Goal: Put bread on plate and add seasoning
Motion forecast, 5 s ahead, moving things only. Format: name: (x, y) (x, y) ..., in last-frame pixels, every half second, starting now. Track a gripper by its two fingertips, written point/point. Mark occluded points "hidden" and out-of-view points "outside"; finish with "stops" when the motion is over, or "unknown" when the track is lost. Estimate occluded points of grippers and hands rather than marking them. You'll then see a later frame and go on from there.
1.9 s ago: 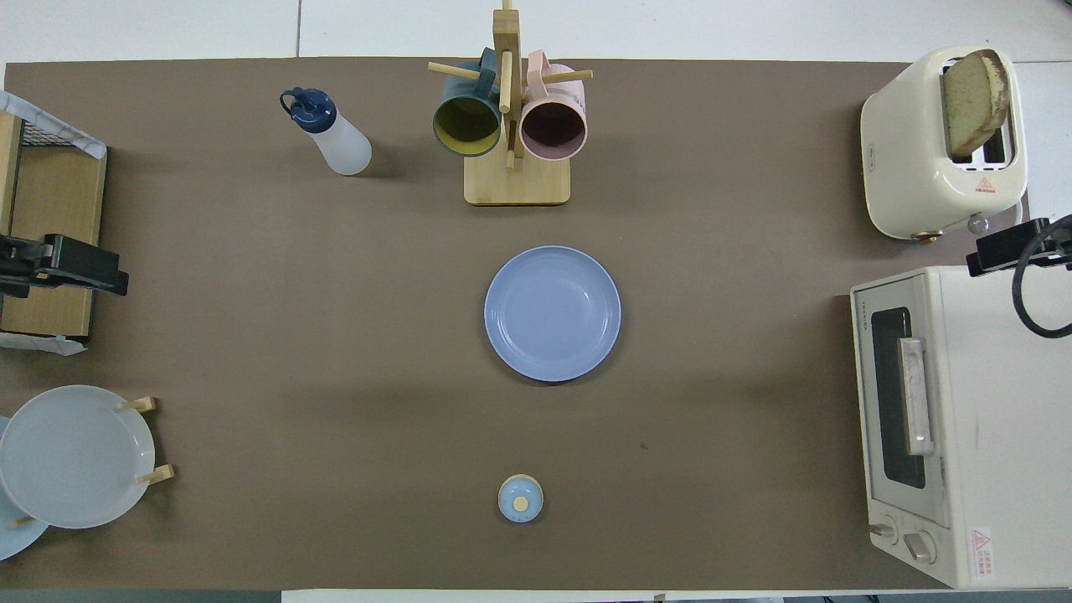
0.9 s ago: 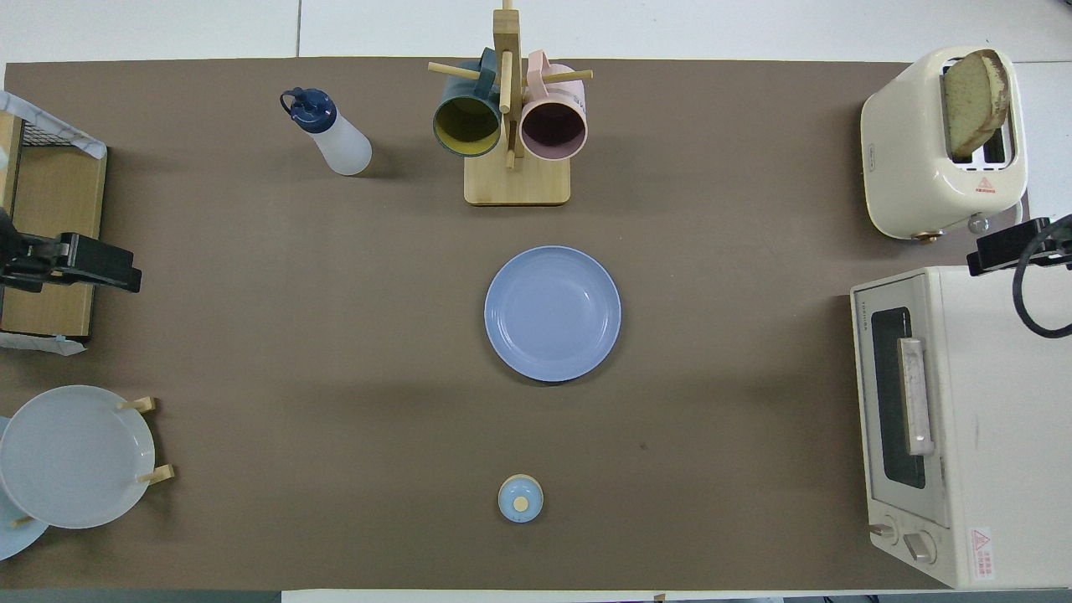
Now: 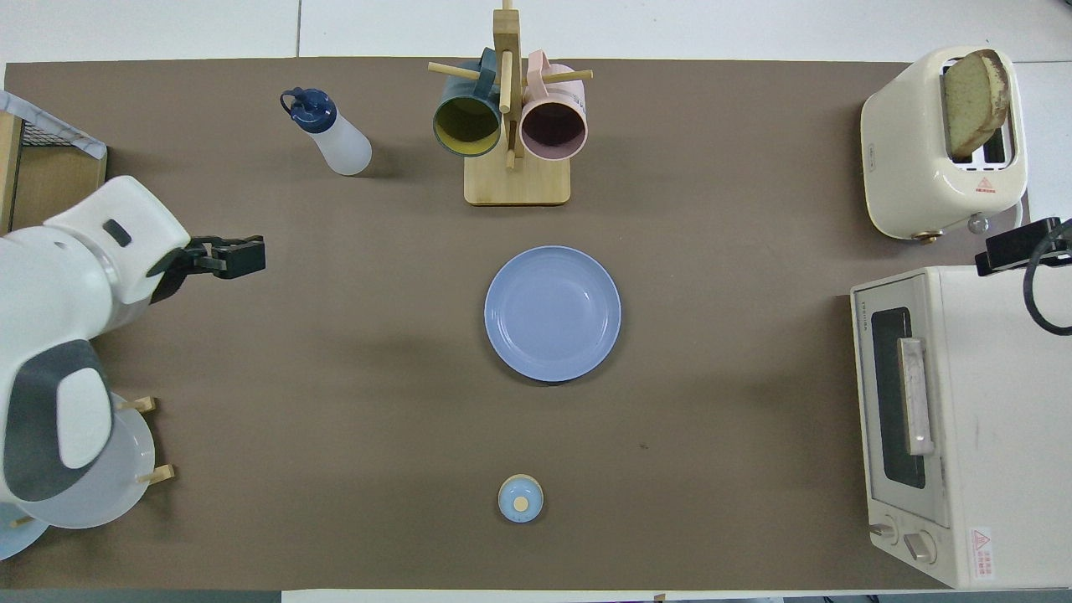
bread slice: (971, 107) (971, 107) (971, 107) (971, 107) (971, 107) (976, 106) (996, 96) (869, 115) (683, 198) (588, 250) (564, 282)
seasoning bottle with blue cap: (332, 136) (332, 136) (332, 136) (332, 136) (332, 136) (332, 136) (330, 129) (332, 124) (327, 124) (327, 122) (300, 130)
robot's left gripper: (256, 240)/(179, 232) (357, 252)/(294, 242) (385, 234)/(328, 228) (368, 175)/(308, 171) (362, 134)/(302, 130) (359, 131)/(299, 128) (357, 127)/(298, 126) (359, 122)/(300, 123) (349, 119)/(316, 120) (347, 116)/(318, 115) (329, 125)/(298, 116)
robot's right gripper: outside/(984, 264) outside/(1009, 154) outside/(1027, 118) (1068, 103)/(983, 108) (1047, 90)/(970, 94) (1001, 100)/(991, 100) (1042, 74)/(1033, 76) (910, 90)/(903, 92) (704, 176)/(698, 176) (598, 237)/(593, 237) (566, 274)/(561, 274)

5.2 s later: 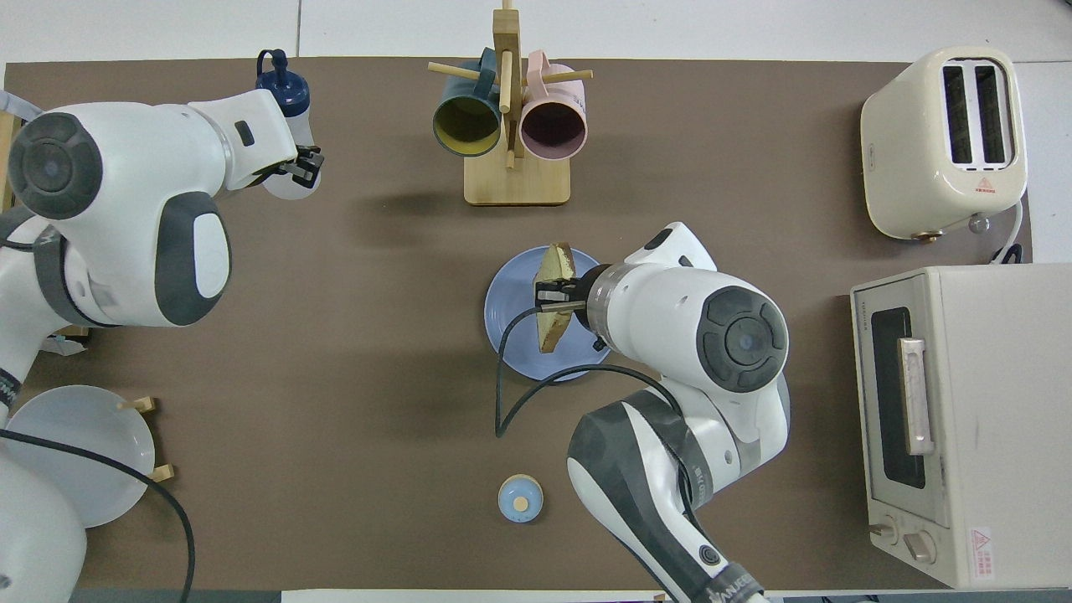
bread slice: (554, 296) (558, 312) (562, 317) (576, 317) stops
seasoning bottle with blue cap: (288, 134) (263, 203) (285, 279) (309, 330) (333, 348) (333, 360) (333, 360) (333, 360) (333, 361) (337, 364) (342, 367)
robot's left gripper: (312, 148)/(281, 133) (279, 227)/(257, 198) (282, 301)/(272, 265) (312, 351)/(306, 315) (333, 369)/(328, 333) (332, 381)/(328, 345) (332, 382)/(328, 346) (334, 383)/(330, 347) stops
robot's right gripper: (565, 284)/(560, 284) (575, 307)/(570, 307) (587, 311)/(572, 311) (624, 301)/(562, 298) (634, 286)/(571, 281) (630, 286)/(562, 283) (577, 316)/(505, 299) (451, 371)/(385, 349) (420, 361)/(378, 347) (408, 348)/(373, 335) (395, 356)/(360, 344)

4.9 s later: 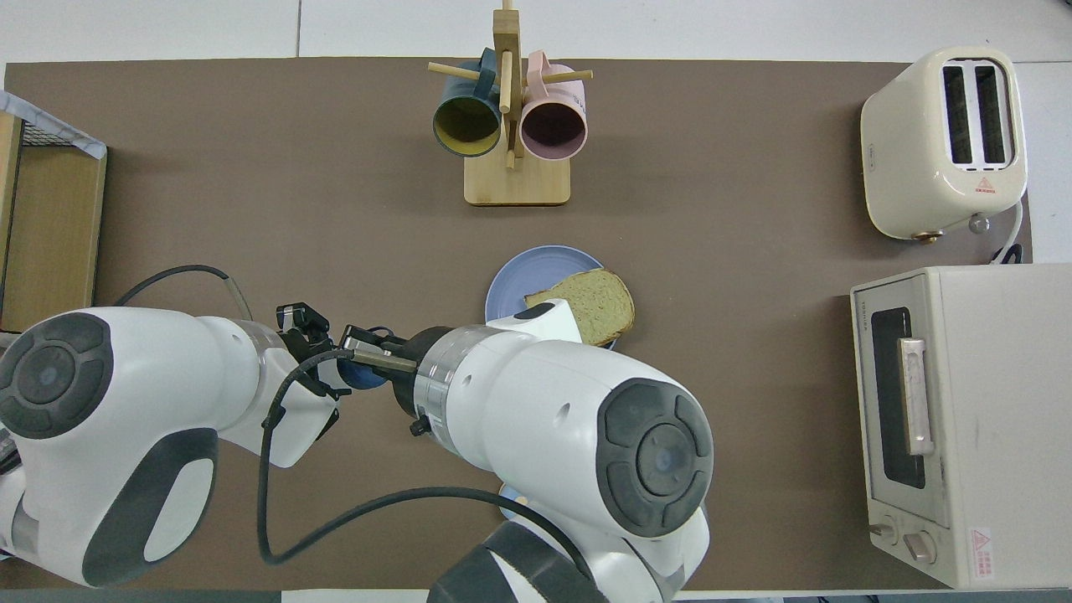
seasoning bottle with blue cap: (342, 367) (342, 367) (342, 365) (335, 357) (328, 348) (333, 352) (353, 360) (364, 360) (361, 355) (348, 343) (353, 359)
robot's left gripper: (342, 386)/(337, 349) (344, 387)/(339, 350) (344, 385)/(338, 349) (341, 375)/(333, 339) (336, 368)/(328, 331) (342, 370)/(334, 333) (359, 377)/(352, 339) (367, 377)/(360, 339) (368, 374)/(360, 336) (355, 358)/(345, 320) (356, 379)/(349, 342)
robot's right gripper: (395, 356)/(360, 344) (394, 361)/(363, 351) (389, 362)/(377, 357) (380, 345)/(368, 341) (372, 327)/(360, 322) (381, 334)/(369, 329) (407, 346)/(394, 342) (424, 345)/(411, 341) (426, 338)/(413, 333) (400, 304)/(389, 296) (406, 246)/(400, 240)

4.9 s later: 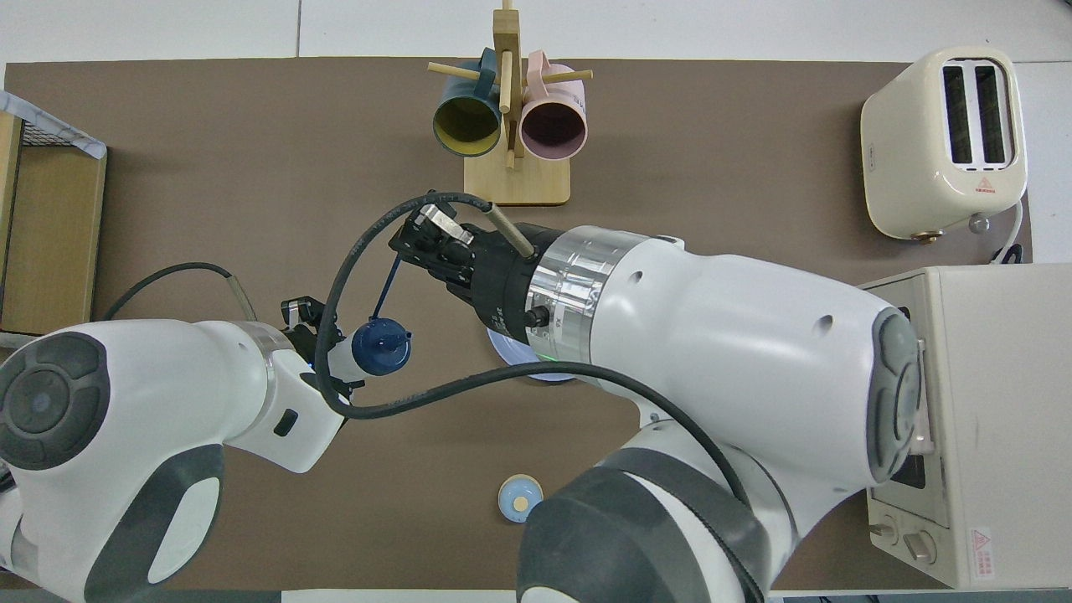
seasoning bottle with blue cap: (353, 358) (350, 361) (347, 363) (390, 362) (448, 357) hidden (446, 358) (434, 352) (438, 346) (444, 341) (450, 324)
robot's left gripper: (354, 378)/(347, 341) (351, 391)/(345, 355) (341, 385)/(334, 349) (371, 382)/(363, 345) (420, 378)/(414, 345) (439, 376)/(436, 345) (424, 374)/(422, 342) (409, 365)/(405, 332) (404, 365)/(399, 331) (416, 360)/(413, 327) (421, 330)/(425, 297)
robot's right gripper: (406, 246)/(399, 239) (441, 249)/(402, 205) (683, 266)/(607, 240) (985, 261)/(896, 260) (1020, 279)/(926, 280) (1028, 281)/(936, 280) (1032, 280)/(942, 284) (1043, 283)/(951, 288) (1052, 283)/(959, 286) stops

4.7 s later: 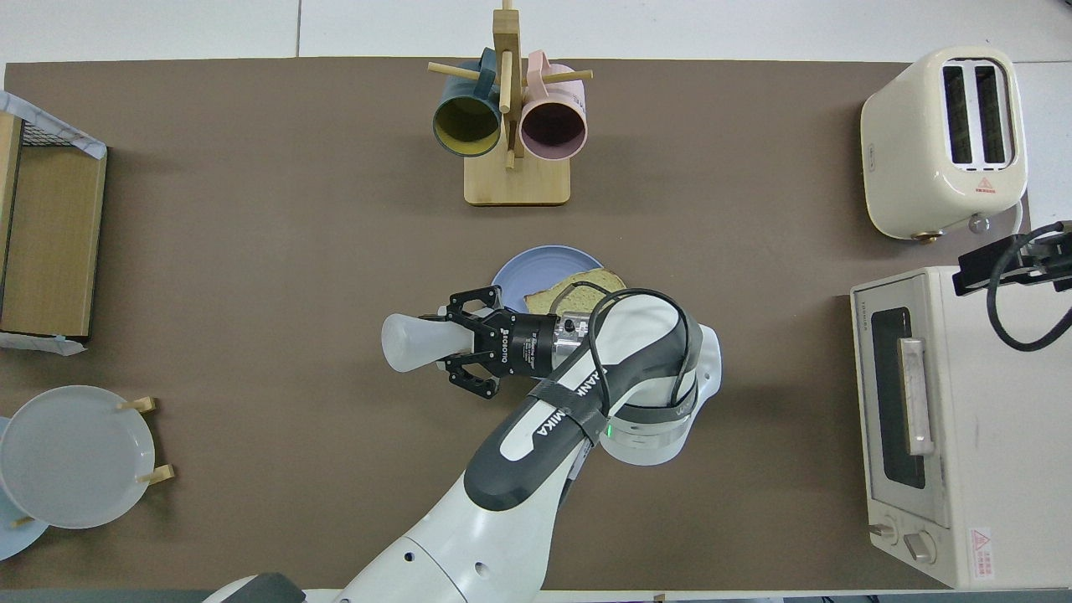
seasoning bottle with blue cap: (447, 338) (452, 312) (457, 287) (471, 297) (488, 315) (430, 274) (455, 297) (466, 313) (442, 285) (409, 226) (360, 181)
robot's left gripper: (419, 351)/(419, 318) (442, 334)/(448, 302) (428, 291)/(438, 261) (449, 305)/(461, 275) (466, 322)/(479, 292) (394, 273)/(403, 241) (448, 310)/(460, 280) (437, 320)/(441, 285) (430, 308)/(418, 275) (383, 270)/(359, 243) (375, 209)/(343, 194)

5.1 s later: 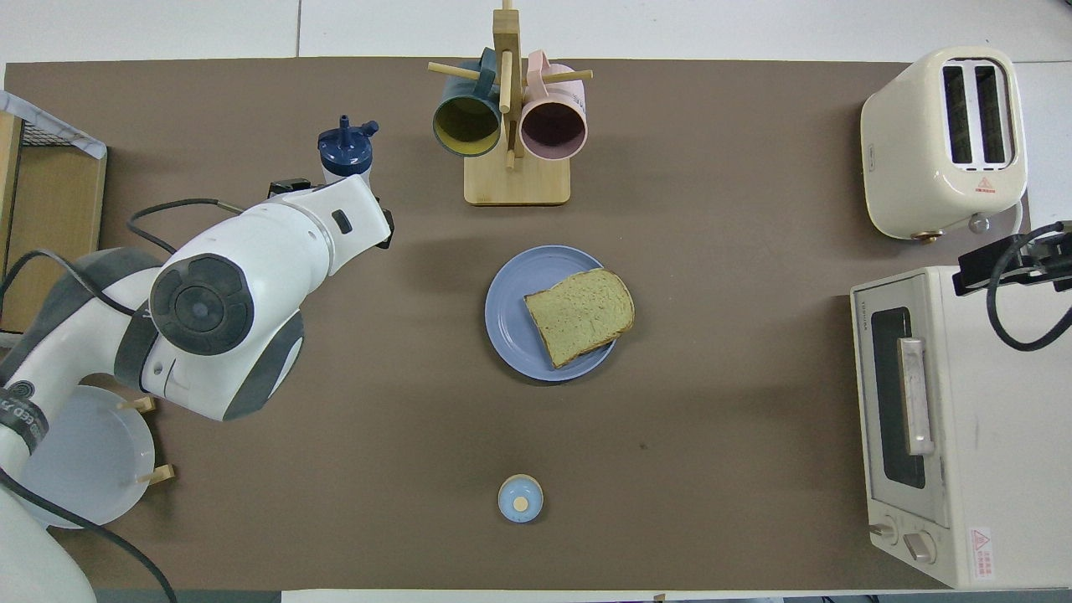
seasoning bottle with blue cap: (350, 174) (331, 164) (321, 156) (326, 157) (325, 158) (317, 157) stops
robot's left gripper: (372, 200)/(339, 188) (347, 155)/(315, 150) (334, 149)/(305, 142) (351, 152)/(322, 143) (346, 155)/(319, 145) (343, 157)/(309, 145) (348, 173)/(290, 155) (336, 207)/(276, 190) (392, 260)/(329, 243) (399, 243)/(327, 238) (257, 242)/(173, 227)

